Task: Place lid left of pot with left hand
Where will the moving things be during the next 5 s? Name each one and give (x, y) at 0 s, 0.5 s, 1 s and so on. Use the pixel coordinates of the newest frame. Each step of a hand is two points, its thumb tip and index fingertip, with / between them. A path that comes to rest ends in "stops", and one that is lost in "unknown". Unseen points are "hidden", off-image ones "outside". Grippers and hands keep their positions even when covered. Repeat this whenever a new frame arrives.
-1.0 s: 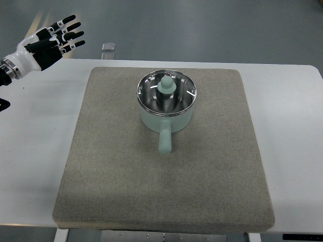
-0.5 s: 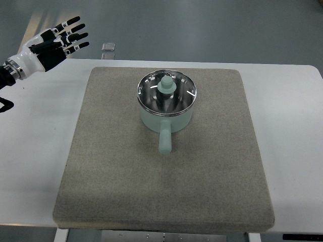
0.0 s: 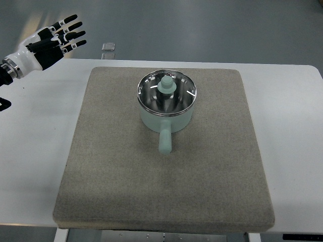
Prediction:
black and white robot hand: (77, 35)/(76, 16) (90, 42)/(88, 16) (104, 53)/(112, 22) (117, 65)/(137, 27) (132, 72)/(161, 37) (149, 86)/(182, 57) (154, 92)/(187, 71) (158, 91)/(184, 75) (162, 89)/(179, 80) (164, 89)/(177, 83) (164, 88)/(174, 83)

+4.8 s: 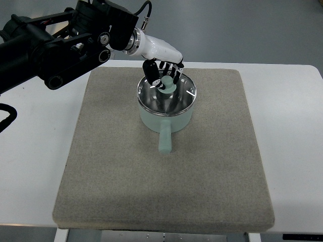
glass lid with mint green knob: (167, 93) (166, 93) (168, 91) (167, 84) (143, 65) (98, 72) (97, 91) (97, 110) stops
black and white robot hand: (164, 88)/(175, 83) (163, 89)/(174, 84) (166, 86)/(176, 81) (164, 79)/(175, 74) (139, 61)/(150, 55) (94, 64)/(103, 58) (93, 71)/(102, 68) (92, 78)/(101, 76) (94, 57)/(93, 15) (93, 48)/(86, 27) (82, 41)/(79, 24)

